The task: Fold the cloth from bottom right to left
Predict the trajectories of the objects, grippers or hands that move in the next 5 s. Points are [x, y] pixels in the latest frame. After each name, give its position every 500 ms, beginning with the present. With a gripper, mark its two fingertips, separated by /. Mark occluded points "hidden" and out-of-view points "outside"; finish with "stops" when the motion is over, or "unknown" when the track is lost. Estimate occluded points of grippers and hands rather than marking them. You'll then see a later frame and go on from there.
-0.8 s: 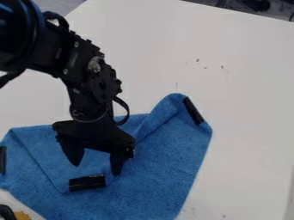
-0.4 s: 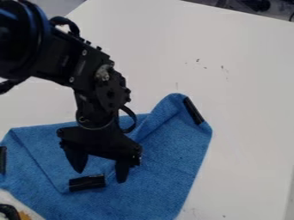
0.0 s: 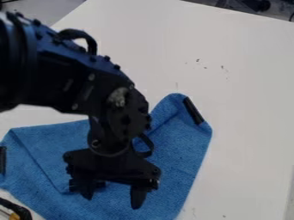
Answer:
blue cloth: [110, 164] [110, 164] [110, 164] [110, 164] [111, 164] [105, 160] [104, 152] [104, 145] stops
black robot gripper: [89, 200]/[135, 209] outside outside outside outside [137, 201]/[151, 204] [125, 170]/[136, 173] [111, 139]/[122, 142] [104, 137]/[125, 141] [95, 120]/[123, 128] [88, 97]/[115, 110]

